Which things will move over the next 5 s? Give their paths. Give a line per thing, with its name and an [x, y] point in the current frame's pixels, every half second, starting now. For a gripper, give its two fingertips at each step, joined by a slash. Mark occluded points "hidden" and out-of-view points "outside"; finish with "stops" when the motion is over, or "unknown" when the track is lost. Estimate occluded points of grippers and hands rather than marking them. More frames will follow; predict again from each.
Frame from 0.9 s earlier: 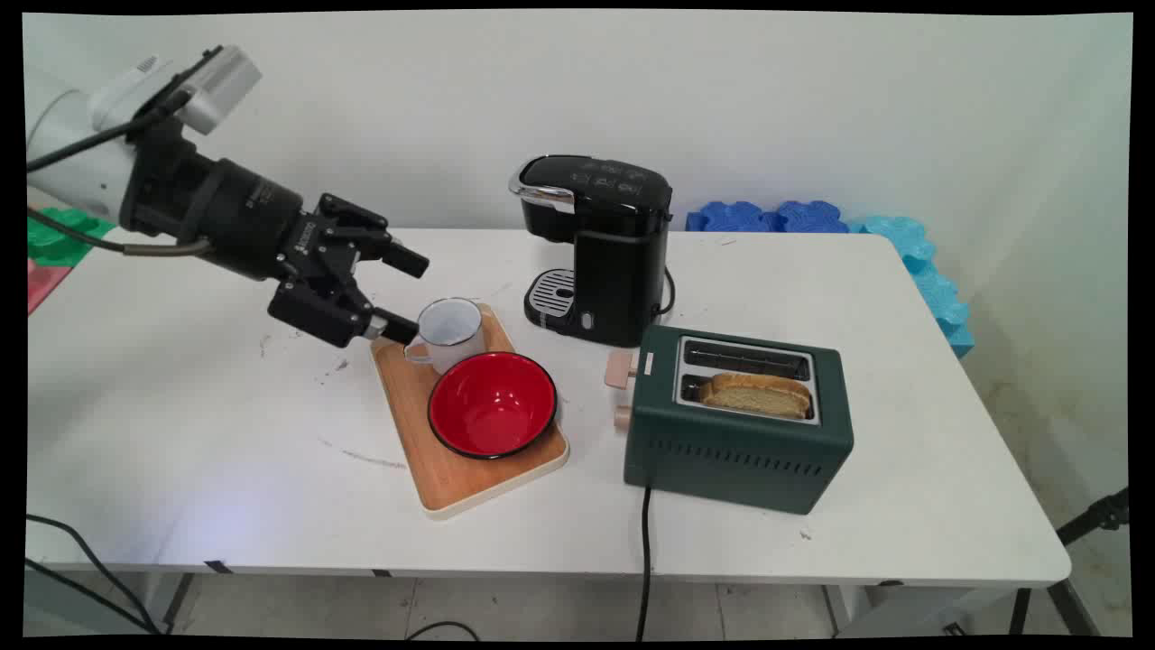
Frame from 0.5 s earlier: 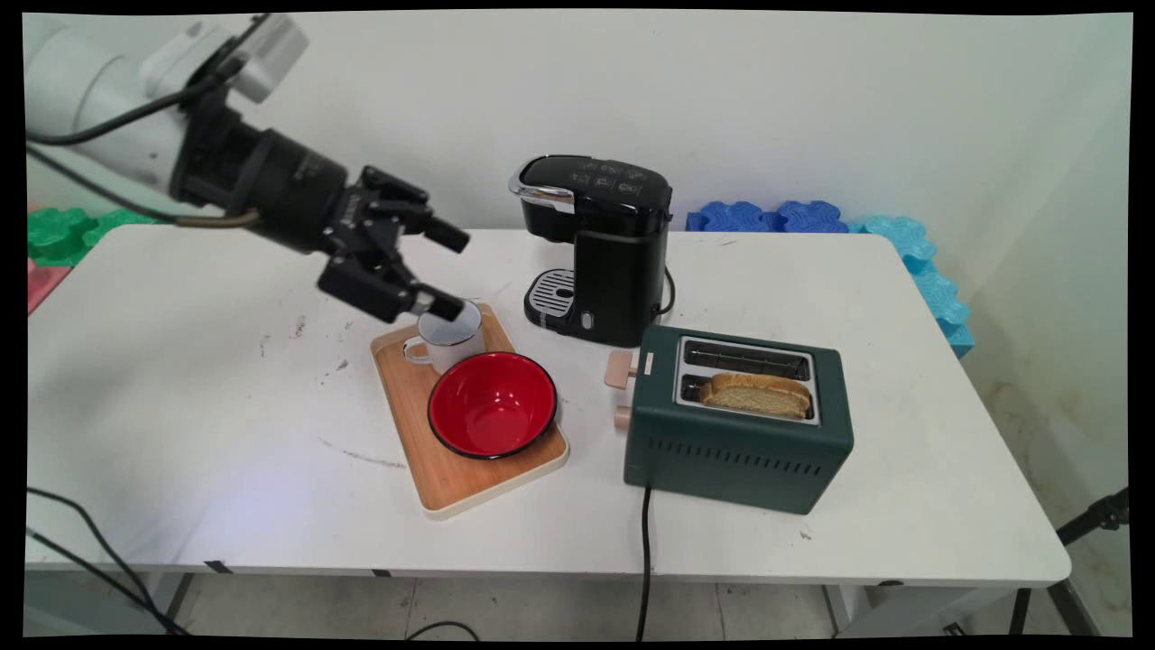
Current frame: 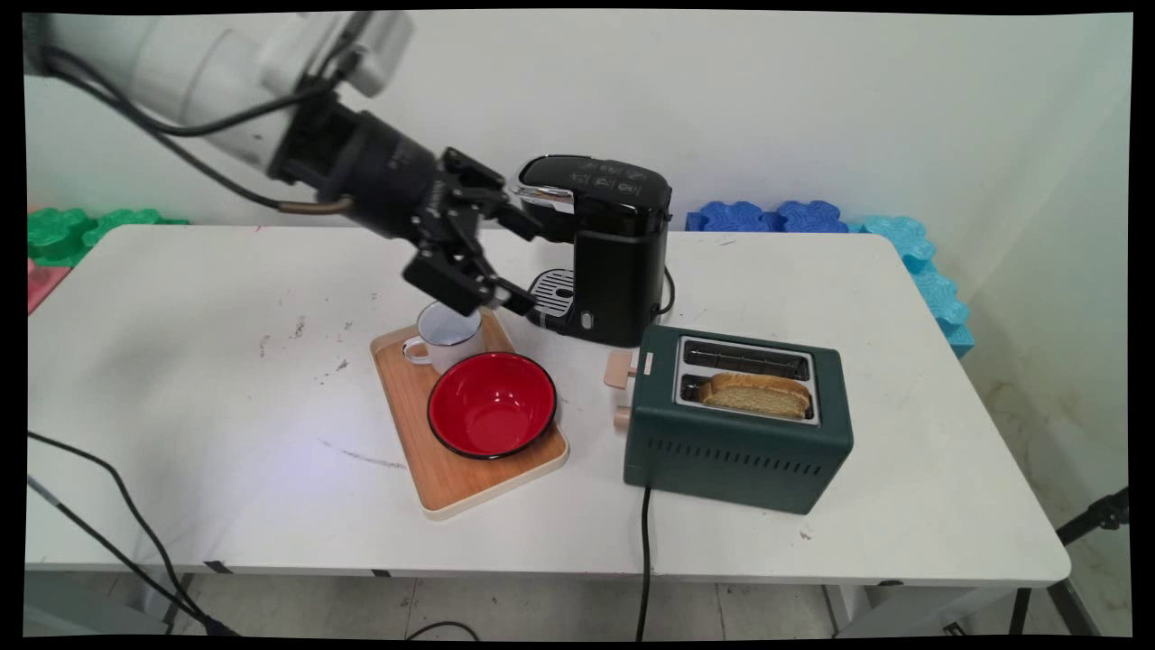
beige toaster lever: [619, 370] [619, 370] [619, 370] [619, 370] [619, 372] [619, 377] [618, 382] [617, 388] [617, 393] stops
black robot gripper: [532, 307]/[538, 231] [573, 351]/[583, 273] [602, 356]/[608, 318] [622, 356]/[624, 347] [628, 363]/[630, 356] [630, 371]/[632, 364] [630, 377]/[632, 370] [630, 383]/[632, 376] [630, 389]/[632, 382] stops

